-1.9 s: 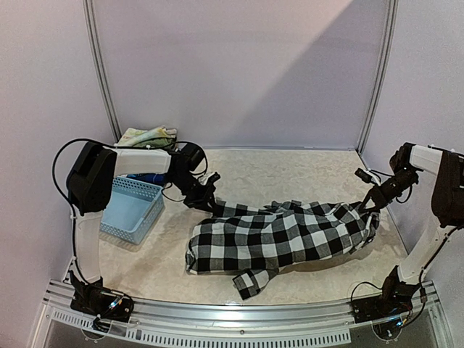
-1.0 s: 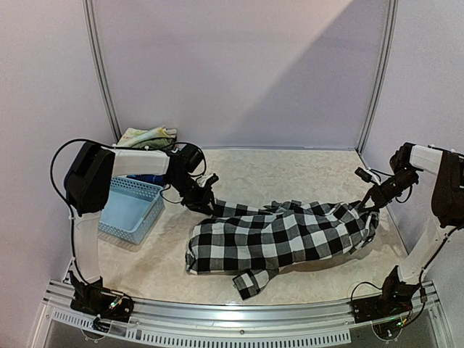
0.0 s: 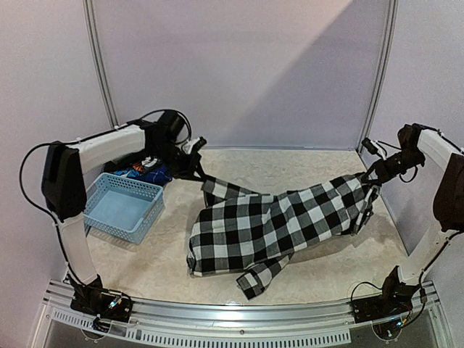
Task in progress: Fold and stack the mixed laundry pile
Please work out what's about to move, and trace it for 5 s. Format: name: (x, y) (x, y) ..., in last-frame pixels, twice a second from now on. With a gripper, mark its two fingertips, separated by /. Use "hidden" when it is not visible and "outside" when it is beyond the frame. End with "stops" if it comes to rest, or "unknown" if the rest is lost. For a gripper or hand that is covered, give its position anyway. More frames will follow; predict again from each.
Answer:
black and white checkered shirt: (276, 225) (275, 194) (274, 186) (298, 199) (295, 201) (292, 203) (291, 203) (291, 203) (285, 205) (283, 220) (283, 231)
robot's left gripper: (205, 181)/(205, 181) (185, 149)/(185, 149) (197, 122)/(197, 122) (190, 166)/(200, 167) (211, 201)/(222, 203) (215, 206)/(225, 208) (215, 209)/(226, 210) (220, 210)/(220, 210) (195, 167)/(195, 167) (163, 219)/(163, 219) (184, 192)/(197, 193)
robot's right gripper: (362, 181)/(363, 181) (368, 148)/(369, 148) (367, 144)/(367, 143) (364, 152)/(364, 152) (362, 170)/(368, 170) (364, 189)/(371, 189) (369, 190)/(381, 190) (375, 200)/(387, 200) (382, 167)/(384, 167) (385, 201)/(390, 199) (382, 192)/(391, 189)

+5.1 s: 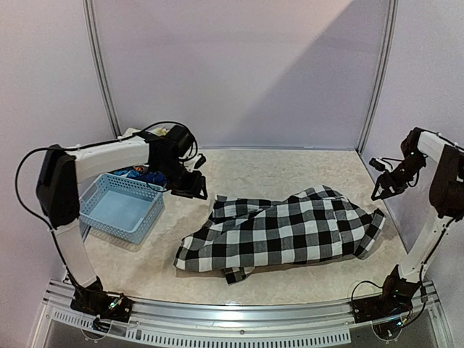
black and white checkered shirt: (283, 233) (283, 233) (283, 233) (283, 233) (283, 233) (283, 233) (283, 233) (285, 232) (298, 224) stops
robot's left gripper: (193, 197)/(206, 198) (195, 206)/(207, 205) (196, 204)/(207, 202) (195, 209)/(206, 207) (195, 207)/(207, 205) (196, 206)/(207, 204) (195, 210)/(206, 208) (195, 210)/(206, 208) (197, 208)/(207, 206) (210, 213)/(220, 210) (213, 229)/(223, 225)
robot's right gripper: (372, 198)/(381, 197) (337, 205)/(343, 206) (339, 198)/(347, 199) (336, 197)/(343, 199) (340, 196)/(341, 197) (347, 184)/(353, 185) (337, 203)/(342, 205) (342, 198)/(342, 198) (356, 172)/(356, 172) (355, 177)/(355, 177) (354, 177)/(355, 177)

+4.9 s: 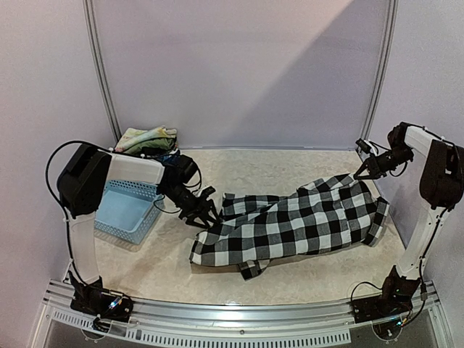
black and white checkered shirt: (298, 225) (302, 212) (310, 198) (321, 210) (319, 210) (297, 200) (278, 184) (274, 177) (286, 196) stops
robot's left gripper: (210, 227)/(220, 223) (225, 200)/(225, 200) (206, 149)/(214, 147) (244, 202)/(255, 200) (259, 195)/(265, 193) (243, 171)/(243, 171) (193, 99)/(193, 99) (192, 123)/(192, 123) (202, 162)/(214, 160) (228, 207)/(241, 210) (235, 219)/(248, 220)
robot's right gripper: (355, 177)/(355, 178) (357, 155)/(357, 155) (361, 122)/(361, 122) (372, 153)/(372, 153) (368, 158)/(368, 158) (366, 149)/(366, 149) (376, 128)/(377, 128) (374, 139)/(374, 139) (362, 153)/(363, 153) stops

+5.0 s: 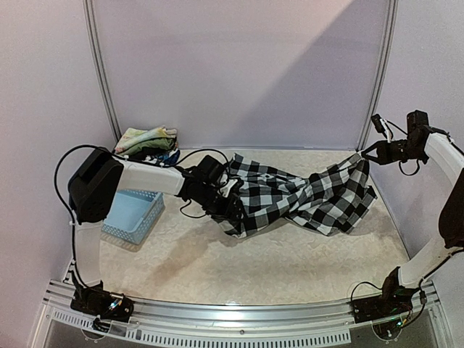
black and white checkered shirt: (286, 196) (286, 196) (294, 175) (278, 159) (268, 139) (265, 129) (282, 154) (282, 104) (266, 96) (271, 138) (276, 187)
robot's left gripper: (235, 219)/(248, 220) (247, 216)/(250, 215) (220, 143)/(220, 143) (177, 114)/(177, 114) (144, 78)/(144, 78) (114, 28)/(114, 28) (178, 67)/(178, 67) (175, 48)/(175, 48) (104, 7)/(104, 7) outside (182, 106)/(182, 106)
robot's right gripper: (362, 154)/(363, 154) (362, 155)/(362, 155) (370, 125)/(371, 125) (377, 106)/(378, 106) (392, 82)/(393, 81) (418, 46)/(419, 45) (382, 75)/(383, 75) (380, 60)/(380, 60) (420, 25)/(421, 25) (418, 1)/(419, 1) (364, 115)/(364, 115)

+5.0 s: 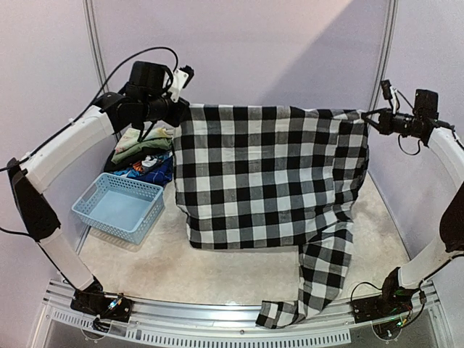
black and white checkered shirt: (276, 187) (278, 195) (281, 198) (281, 198) (281, 199) (283, 203) (284, 204) (284, 205) (282, 209) (273, 230) (270, 235)
robot's left gripper: (182, 106)/(182, 106) (192, 138)/(192, 138) (198, 137)/(198, 137) (204, 134)/(204, 134) (208, 137)/(208, 137) (182, 135)/(194, 138) (208, 177)/(220, 181) (208, 205)/(217, 208) (195, 218)/(204, 220) (174, 259)/(182, 262) (177, 171)/(194, 173)
robot's right gripper: (364, 115)/(364, 115) (356, 144)/(356, 143) (353, 142)/(353, 142) (344, 142)/(345, 142) (343, 146)/(343, 146) (338, 144)/(343, 144) (344, 161)/(358, 162) (337, 184)/(346, 182) (342, 206)/(351, 203) (340, 235)/(347, 228) (338, 164)/(352, 156)

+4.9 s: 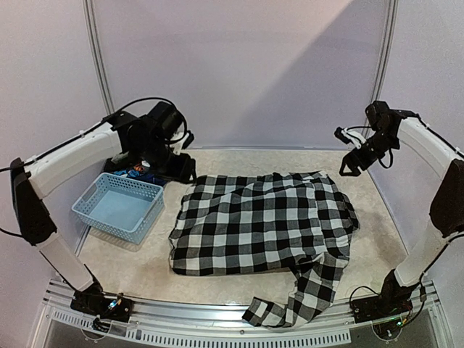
robot's left gripper: (178, 180)/(195, 183) (190, 171)/(205, 170) (190, 181)/(202, 179) (201, 179)/(201, 179) (194, 164)/(194, 164) (189, 165)/(189, 165) (178, 202)/(178, 202) (175, 200)/(185, 198) (197, 184)/(208, 184) (200, 191)/(211, 191) (200, 192)/(211, 192)
robot's right gripper: (341, 174)/(353, 164) (318, 166)/(331, 166) (318, 176)/(329, 177) (321, 178)/(321, 178) (329, 170)/(329, 170) (332, 180)/(332, 180) (340, 222)/(341, 220) (332, 173)/(338, 168) (305, 170)/(315, 173) (290, 176)/(297, 179) (287, 180)/(292, 182)

